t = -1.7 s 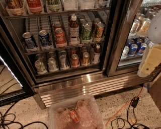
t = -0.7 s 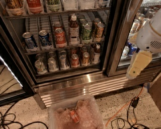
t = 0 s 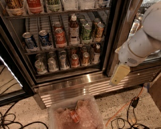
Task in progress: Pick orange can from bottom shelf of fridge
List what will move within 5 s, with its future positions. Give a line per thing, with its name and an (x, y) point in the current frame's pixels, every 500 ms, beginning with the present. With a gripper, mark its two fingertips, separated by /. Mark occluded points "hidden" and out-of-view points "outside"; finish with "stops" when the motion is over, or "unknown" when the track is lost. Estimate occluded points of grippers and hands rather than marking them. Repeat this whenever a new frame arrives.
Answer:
robot gripper: (112, 84)/(115, 51) (106, 88)/(110, 57) (98, 88)/(105, 61) (94, 88)/(103, 63) (91, 86)/(102, 64) (90, 84)/(102, 64) (87, 82)/(101, 63) (86, 78)/(102, 62) (87, 76)/(104, 61) (86, 75)/(104, 61) (82, 75)/(99, 62)

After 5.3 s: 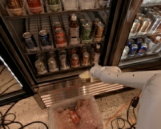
robot gripper: (79, 76)/(97, 63) (77, 76)/(96, 63) (76, 75)/(95, 63) (76, 75)/(95, 64) (75, 75)/(94, 65) (74, 73)/(94, 65) (73, 72)/(93, 65) (72, 71)/(93, 64) (72, 72)/(92, 64) (72, 70)/(92, 63) (73, 68)/(91, 63)

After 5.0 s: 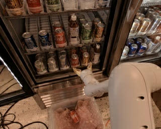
robot gripper: (73, 68)/(91, 63) (76, 66)/(90, 61) (77, 65)/(92, 61) (78, 64)/(91, 60) (78, 62)/(90, 59) (78, 60)/(90, 58) (78, 59)/(90, 57) (79, 59)/(89, 57) (79, 59)/(89, 57) (80, 59)/(89, 56) (79, 58)/(89, 55)

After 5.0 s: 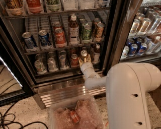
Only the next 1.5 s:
orange can: (84, 56) (86, 57) (85, 59) (84, 61)
robot gripper: (79, 58)/(89, 55) (81, 59)/(91, 55) (80, 62)/(90, 57) (79, 64)/(89, 58)

